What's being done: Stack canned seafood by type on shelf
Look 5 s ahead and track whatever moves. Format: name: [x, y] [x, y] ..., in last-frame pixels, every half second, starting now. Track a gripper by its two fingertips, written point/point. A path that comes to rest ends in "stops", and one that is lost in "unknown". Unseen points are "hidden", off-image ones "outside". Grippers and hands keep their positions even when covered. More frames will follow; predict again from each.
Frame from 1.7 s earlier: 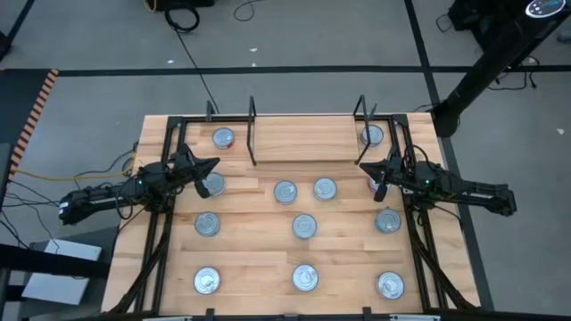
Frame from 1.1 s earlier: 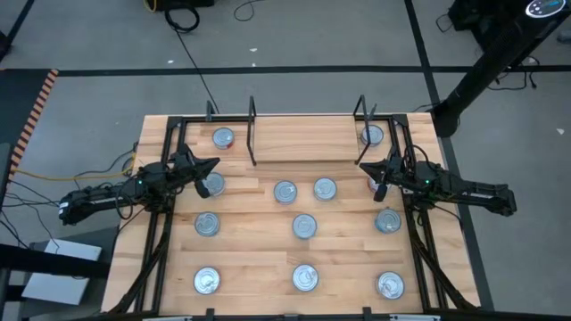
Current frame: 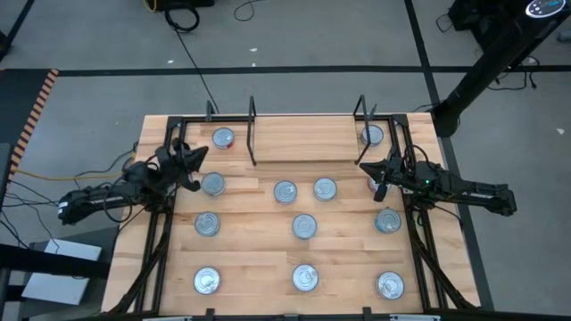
blue-labeled seafood can: [304, 226] [304, 226] [304, 226] [304, 226] [304, 226] [304, 226] [304, 226] [303, 227] [302, 226] [306, 218] [312, 212]
robot's left gripper: [210, 149]/[210, 149] [230, 158]/[230, 158] [263, 179]/[263, 179] [290, 191]/[290, 191] [298, 206]/[299, 208] [301, 210]/[302, 215] [299, 210]/[301, 215] [297, 211]/[298, 215] [299, 213]/[299, 214] [308, 202]/[308, 202] [319, 191]/[319, 191]

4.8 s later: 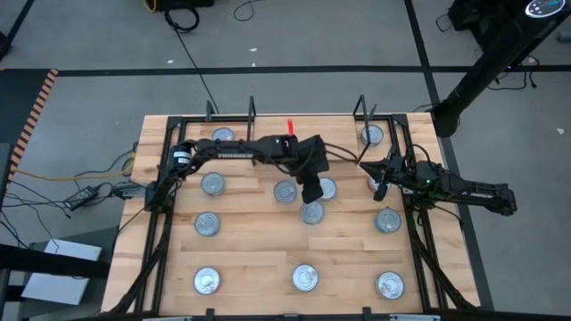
blue-labeled seafood can: [312, 212] [312, 212] [312, 212] [312, 212] [313, 218] [315, 220] [317, 213] [318, 204] stops
robot's left gripper: [320, 191]/[320, 191] [322, 195]/[322, 195] [310, 199]/[310, 201] [306, 198]/[306, 202] [310, 206]/[310, 206] [312, 209]/[312, 209] [314, 202]/[314, 202] [315, 201]/[315, 201] [311, 196]/[311, 196] [314, 206]/[317, 211] [311, 198]/[322, 209]
robot's right gripper: [359, 164]/[360, 163] [359, 164]/[360, 163] [360, 163]/[360, 161] [363, 158]/[363, 156] [362, 159]/[362, 159] [362, 165]/[362, 165] [354, 173]/[354, 173] [354, 182]/[354, 182] [358, 186]/[358, 186] [365, 188]/[365, 186] [368, 187]/[368, 186]

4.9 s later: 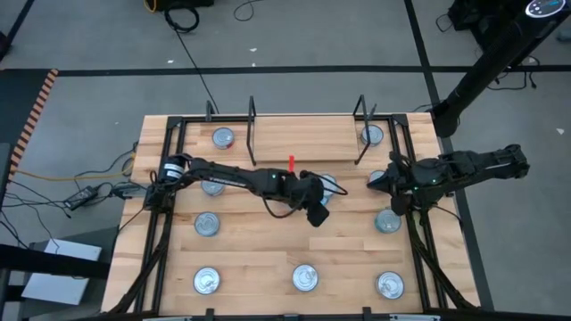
blue-labeled seafood can: [319, 202] [321, 199] hidden hidden hidden hidden hidden hidden hidden [302, 133] hidden
robot's left gripper: [311, 198]/[321, 208] [311, 194]/[323, 206] [309, 197]/[321, 209] [311, 202]/[319, 211] [320, 196]/[325, 202] [309, 146]/[313, 153] [295, 116]/[298, 124] [292, 120]/[294, 128] [293, 127]/[294, 136] [295, 133]/[296, 143] [290, 123]/[290, 130]
robot's right gripper: [367, 187]/[367, 186] [369, 186]/[369, 185] [369, 186]/[369, 185] [369, 185]/[369, 185] [369, 185]/[369, 185] [368, 184]/[368, 183] [364, 173]/[364, 172] [351, 167]/[352, 167] stops

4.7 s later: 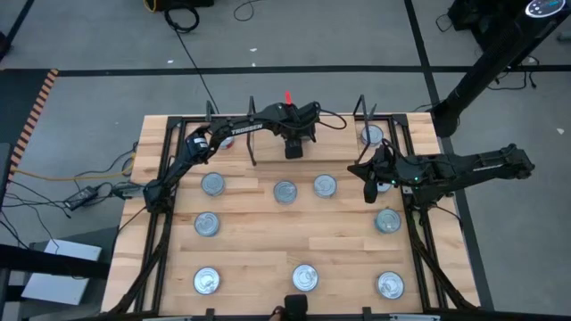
blue-labeled seafood can: [302, 132] hidden hidden [303, 136] [303, 139] [308, 143] [310, 142] [310, 141] [310, 141] [310, 139] [309, 131]
robot's left gripper: [294, 131]/[295, 139] [288, 124]/[289, 133] [289, 130]/[291, 144] [292, 136]/[295, 149] [292, 132]/[293, 145] [300, 143]/[303, 156] [312, 137]/[313, 140] [306, 135]/[306, 135] [305, 124]/[305, 124] [309, 133]/[309, 134] [306, 124]/[306, 124]

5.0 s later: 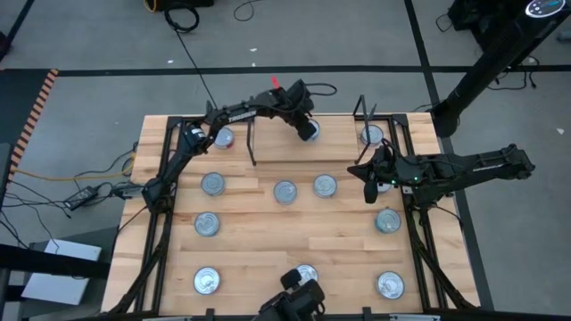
robot's left gripper: [306, 124]/[306, 124] [302, 120]/[303, 120] [302, 120]/[302, 120] [303, 118]/[303, 118] [305, 111]/[305, 111] [330, 114]/[330, 114] [351, 114]/[351, 114] [364, 112]/[364, 112] [369, 125]/[369, 125] [371, 134]/[371, 134] [352, 146]/[352, 146]
robot's right gripper: [347, 170]/[348, 169] [347, 170]/[348, 169] [348, 169]/[348, 168] [348, 168]/[348, 167] [349, 162]/[349, 161] [382, 148]/[382, 147] [398, 144]/[398, 144] [382, 154]/[382, 154] [386, 148]/[386, 148] [375, 149]/[375, 149] [374, 159]/[374, 159]

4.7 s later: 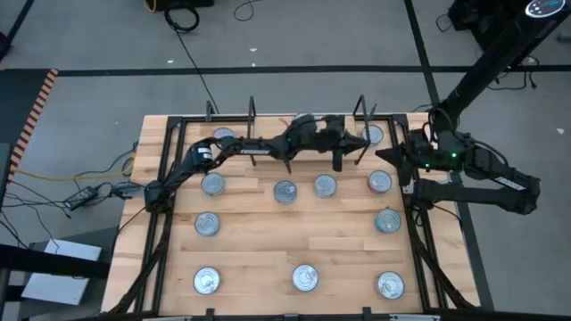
blue-labeled seafood can: [304, 124] [304, 124] [304, 124] [304, 124] [304, 124] [298, 124] [290, 124] stops
wooden shelf with black frame: [305, 137] [305, 137] [305, 137] [305, 137] [305, 137] [299, 137] [291, 137] stops
robot's left gripper: [368, 142]/[368, 142] [337, 146]/[337, 146] [285, 133]/[285, 133] [258, 121]/[258, 121] [256, 116]/[256, 116] [256, 115]/[256, 115] [247, 108]/[247, 108] [242, 106]/[242, 106] stops
robot's right gripper: [375, 153]/[375, 153] [367, 162]/[367, 162] [356, 134]/[356, 133] [369, 124]/[369, 124] [368, 121]/[368, 121] [358, 117]/[358, 117] [357, 110]/[358, 110] [369, 108]/[373, 109] [371, 113]/[376, 113] [374, 140]/[375, 138] [367, 154]/[369, 148]

